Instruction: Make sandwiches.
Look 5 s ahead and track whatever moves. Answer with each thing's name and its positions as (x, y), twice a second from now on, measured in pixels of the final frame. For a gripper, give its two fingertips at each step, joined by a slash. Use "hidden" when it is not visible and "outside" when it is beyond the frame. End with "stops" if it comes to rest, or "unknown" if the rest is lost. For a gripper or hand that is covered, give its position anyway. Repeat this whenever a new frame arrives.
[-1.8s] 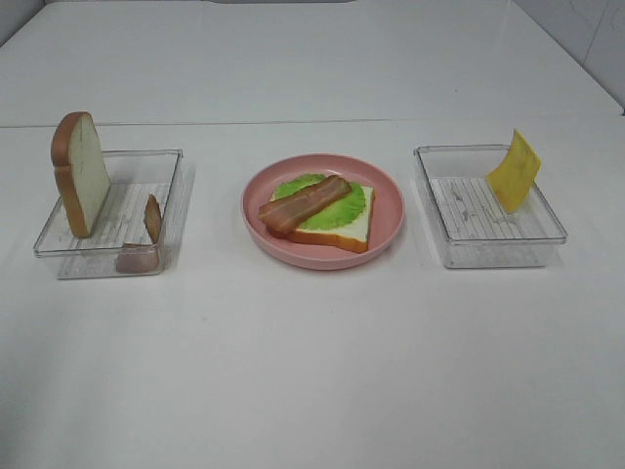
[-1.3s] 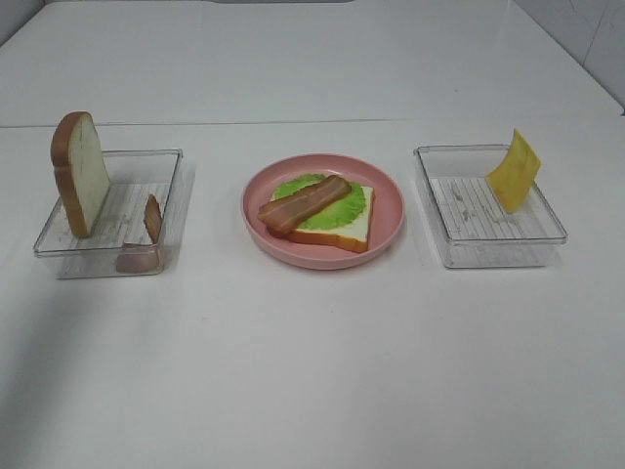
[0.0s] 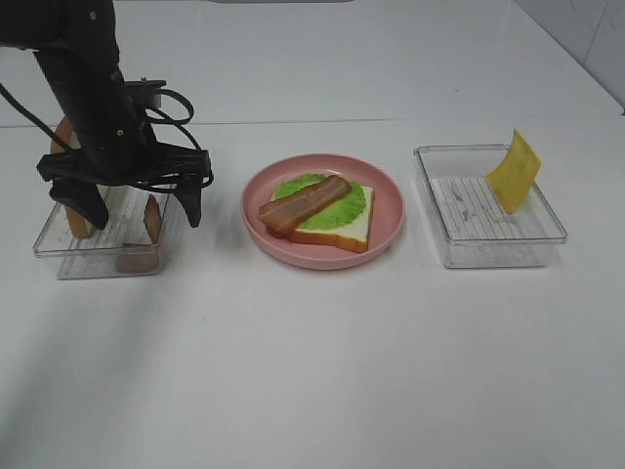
bacon strip: (146, 237) (145, 237) (144, 237) (182, 163) (281, 82) (380, 165) (344, 194) (328, 206) stops
left gripper: (101, 228)/(194, 226) (121, 223)/(178, 222) (141, 218)/(163, 218) (181, 141)/(188, 139) (279, 61)/(285, 56) (377, 148)/(384, 141) (323, 185)/(329, 179) (269, 179)/(318, 169) (211, 111)/(297, 103) (93, 135)/(149, 128) (0, 195)/(19, 186)

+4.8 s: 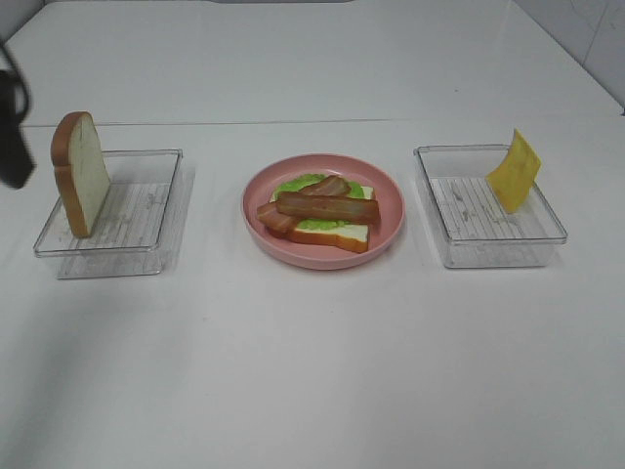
yellow cheese slice: (514, 172) (514, 172) (514, 172) (514, 172) (514, 172) (514, 172) (514, 172) (514, 172) (514, 172) (516, 167) (500, 140)
right gripper: outside outside outside outside outside outside (590, 140)/(623, 127) (531, 136)/(609, 120) (511, 153)/(571, 142) (518, 166)/(543, 161) (507, 135)/(514, 137)

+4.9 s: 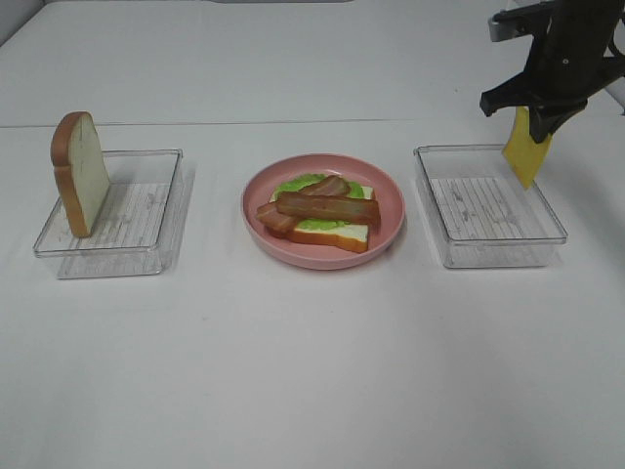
yellow cheese slice: (527, 145) (392, 124) (363, 154) (334, 183) (318, 201) stops
right gripper: (534, 140)/(541, 142) (400, 117)/(406, 119) (374, 149)/(380, 151) (348, 181)/(354, 183) (342, 181)/(378, 166) (433, 204)/(490, 173) (621, 334)/(623, 327) outside outside outside outside

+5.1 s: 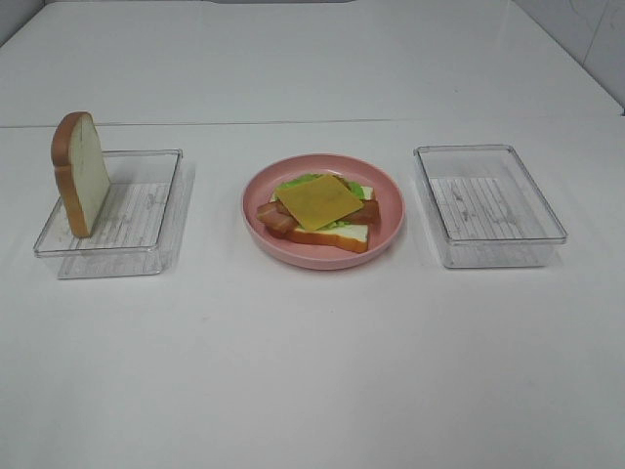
white bread slice: (80, 174) (80, 174) (80, 174) (80, 174) (80, 174) (74, 173) (176, 52) (252, 124) (329, 196) stops
left gripper: outside outside outside (0, 106)/(31, 99) (24, 154)/(114, 148) (47, 153)/(72, 157) (139, 32)/(160, 26) (207, 113)/(240, 101) (274, 193)/(319, 175) outside outside

